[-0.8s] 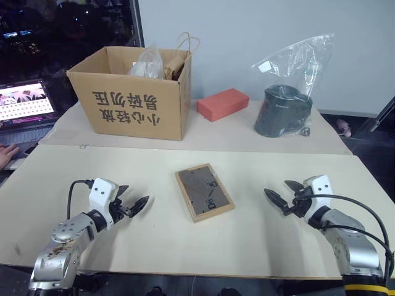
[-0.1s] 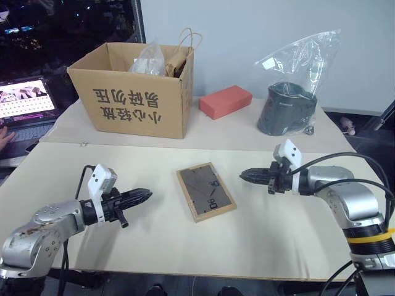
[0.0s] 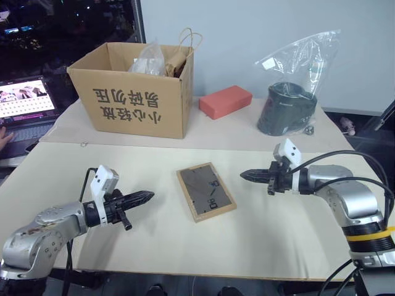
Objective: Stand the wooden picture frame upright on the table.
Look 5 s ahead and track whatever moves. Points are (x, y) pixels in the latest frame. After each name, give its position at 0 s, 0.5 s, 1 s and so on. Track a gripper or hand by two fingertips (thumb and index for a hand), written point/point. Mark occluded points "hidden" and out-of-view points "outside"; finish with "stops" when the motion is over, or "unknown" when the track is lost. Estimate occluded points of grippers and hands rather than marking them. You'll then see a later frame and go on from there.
wooden picture frame: (206, 192) (202, 194) (199, 196) (196, 197) (200, 197) (203, 195) (203, 193) (199, 188) (204, 187) (202, 183) (199, 176)
left gripper: (154, 194)/(152, 192) (156, 199)/(154, 197) (157, 203)/(156, 202) (152, 207)/(152, 206) (184, 205)/(178, 209) (198, 203)/(193, 208) (197, 202)/(194, 205) (188, 200)/(185, 203) (192, 199)/(190, 202) (191, 194)/(188, 198) (187, 186)/(184, 190)
right gripper: (239, 175)/(241, 173) (234, 189)/(236, 186) (228, 202)/(230, 200) (228, 212)/(230, 210) (225, 209)/(227, 207) (223, 210)/(224, 207) (230, 204)/(231, 202) (237, 185)/(240, 179) (212, 195)/(221, 179) (211, 193)/(219, 173) (226, 182)/(232, 160)
human hand: (14, 133)/(5, 127) (13, 138)/(6, 132) (12, 142)/(7, 136) (9, 145)/(6, 139) (14, 145)/(11, 140) (17, 144)/(14, 139) (19, 144)/(15, 138) outside outside outside outside

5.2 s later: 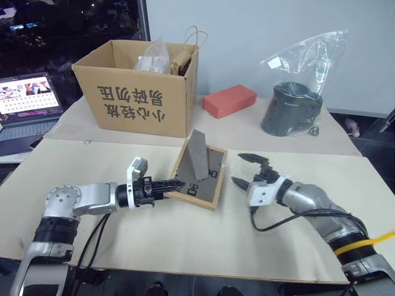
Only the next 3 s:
wooden picture frame: (198, 173) (204, 178) (212, 174) (232, 146) (233, 147) (229, 159) (233, 162)
left gripper: (185, 183)/(183, 187) (192, 184)/(187, 191) (191, 185)/(180, 194) (176, 195)/(163, 186) (171, 199)/(158, 182) (171, 197)/(159, 179) (173, 197)/(161, 179)
right gripper: (231, 178)/(238, 155) (224, 167)/(230, 156) (221, 161)/(225, 156) (226, 161)/(230, 157) (222, 170)/(225, 167) (218, 183)/(223, 179) (221, 191)/(230, 182)

